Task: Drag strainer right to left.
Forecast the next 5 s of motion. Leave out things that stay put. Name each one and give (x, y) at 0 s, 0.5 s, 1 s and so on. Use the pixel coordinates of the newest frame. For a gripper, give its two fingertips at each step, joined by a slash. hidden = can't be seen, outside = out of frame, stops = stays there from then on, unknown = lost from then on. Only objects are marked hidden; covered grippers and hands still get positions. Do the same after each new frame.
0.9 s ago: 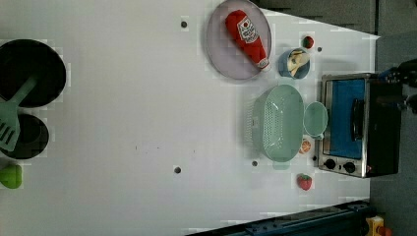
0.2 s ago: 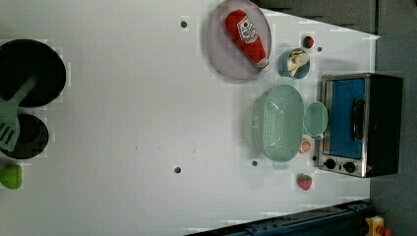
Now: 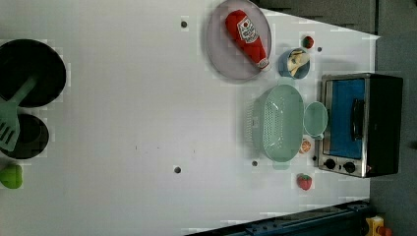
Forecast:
green oval strainer: (276, 123) (276, 123) (276, 123) (276, 123) (274, 122) (270, 122) (256, 122) (229, 125) (205, 129) (184, 131) (170, 127)
black robot gripper: outside (305, 125)/(319, 154) (278, 117)/(287, 143) (266, 108)/(270, 133) (260, 110)/(263, 135) (254, 111)/(255, 136) (236, 111)/(237, 137) (205, 115)/(206, 143) (180, 119)/(182, 149) (161, 120)/(165, 150) (144, 115)/(146, 146)

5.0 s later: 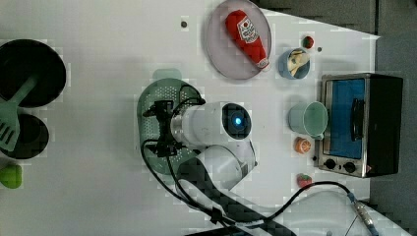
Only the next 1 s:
green oval strainer: (169, 126) (161, 129) (160, 130)
black robot gripper: (143, 115)/(145, 145) (133, 116)/(136, 148) (152, 114)/(160, 147)

